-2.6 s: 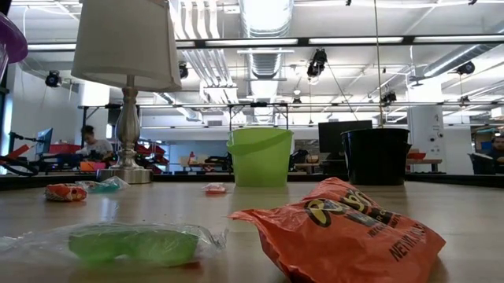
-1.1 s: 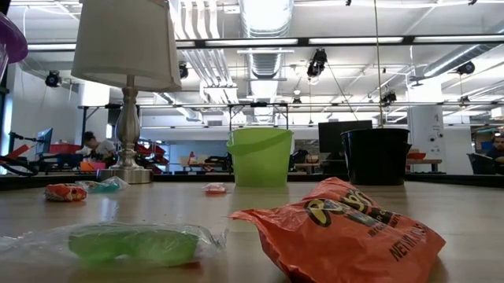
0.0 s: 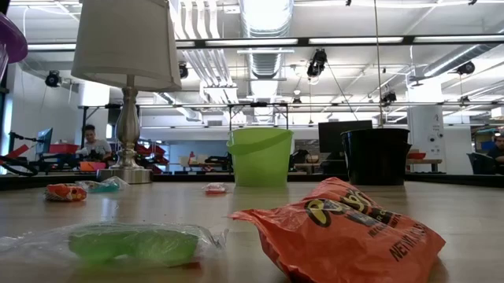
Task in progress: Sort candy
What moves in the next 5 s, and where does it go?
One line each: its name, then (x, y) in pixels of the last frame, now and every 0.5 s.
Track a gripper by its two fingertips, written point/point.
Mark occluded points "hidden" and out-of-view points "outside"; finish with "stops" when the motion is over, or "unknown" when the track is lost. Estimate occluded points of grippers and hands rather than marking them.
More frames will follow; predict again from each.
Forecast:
small red-orange wrapped candy: hidden hidden (311, 31) (346, 78) (368, 110) hidden hidden hidden hidden hidden hidden
robot's right gripper: outside outside (310, 29)/(310, 30) (342, 74)/(343, 74) (366, 111)/(366, 111) (367, 116)/(368, 116) (374, 110)/(380, 109) (407, 77)/(414, 81) (449, 36)/(456, 44) outside outside

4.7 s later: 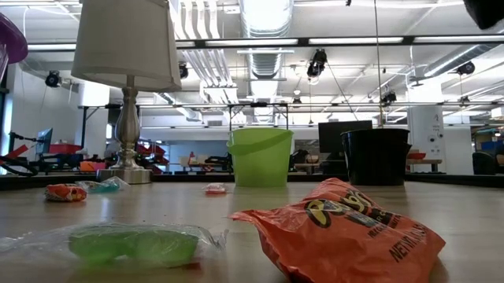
robot's right gripper: outside outside outside outside outside outside (425, 32)/(426, 33) outside outside outside outside

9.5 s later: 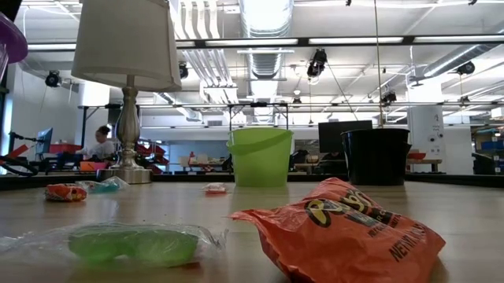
robot's left gripper: outside outside outside outside outside outside (133, 3)/outside outside outside outside outside
robot's right gripper: outside outside outside outside outside outside outside (458, 7)/(454, 29) (502, 85)/outside outside outside

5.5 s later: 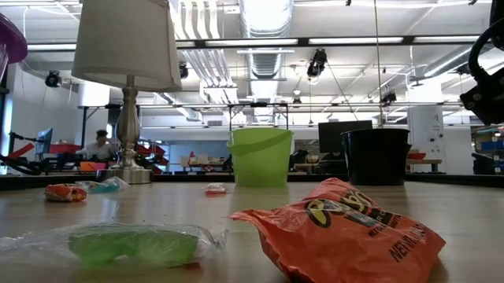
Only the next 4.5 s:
orange item in clear wrapper: hidden (454, 72) (345, 22) hidden hidden hidden hidden hidden hidden hidden
robot's right gripper: outside outside (339, 30)/(339, 31) outside outside outside outside outside outside outside

